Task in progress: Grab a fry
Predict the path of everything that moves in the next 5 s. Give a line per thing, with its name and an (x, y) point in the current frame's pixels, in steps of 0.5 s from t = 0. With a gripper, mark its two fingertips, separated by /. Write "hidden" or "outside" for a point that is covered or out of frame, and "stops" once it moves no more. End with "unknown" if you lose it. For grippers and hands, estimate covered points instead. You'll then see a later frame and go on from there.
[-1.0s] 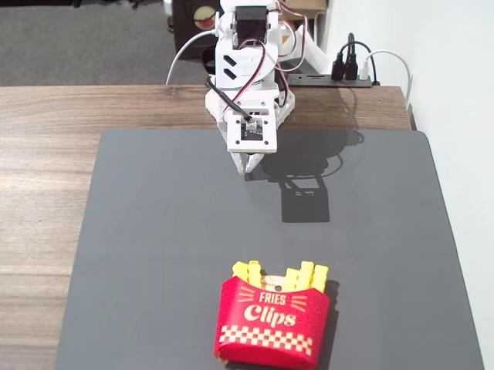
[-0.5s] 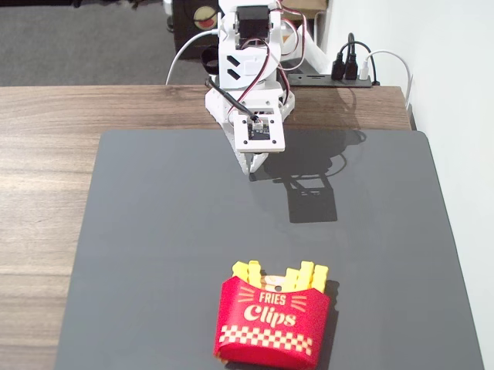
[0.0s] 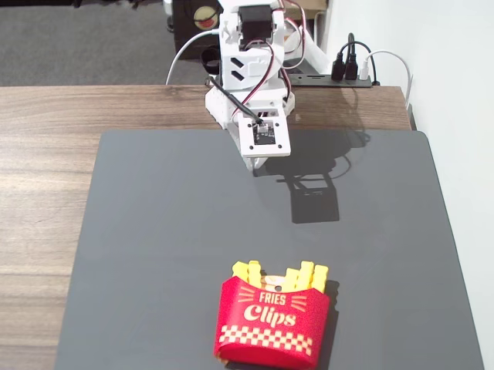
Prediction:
yellow fry clip: (302, 298) (302, 298) (302, 298) (302, 298) (299, 299) (294, 303) (292, 299) (289, 280) (280, 230) (267, 191) (248, 179)
gripper: (252, 167)/(252, 167) (271, 169)/(281, 169) (279, 214)/(301, 216) (290, 258)/(312, 261) (297, 271)/(320, 275) (297, 274)/(307, 275) (295, 271)/(301, 272) (292, 245)/(298, 246) (280, 191)/(286, 192) (268, 155)/(274, 156) (247, 149)/(253, 149)

